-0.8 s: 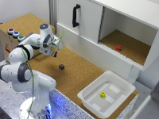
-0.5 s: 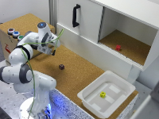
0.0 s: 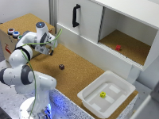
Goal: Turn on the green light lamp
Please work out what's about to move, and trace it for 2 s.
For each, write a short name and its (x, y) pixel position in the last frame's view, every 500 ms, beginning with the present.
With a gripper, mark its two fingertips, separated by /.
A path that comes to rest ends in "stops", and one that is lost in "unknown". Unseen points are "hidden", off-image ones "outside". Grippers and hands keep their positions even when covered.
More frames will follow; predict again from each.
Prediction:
gripper: (52, 47)/(44, 44) (47, 42)/(38, 40) (35, 34)/(25, 34) (28, 30)/(18, 32) (25, 31)/(17, 32)

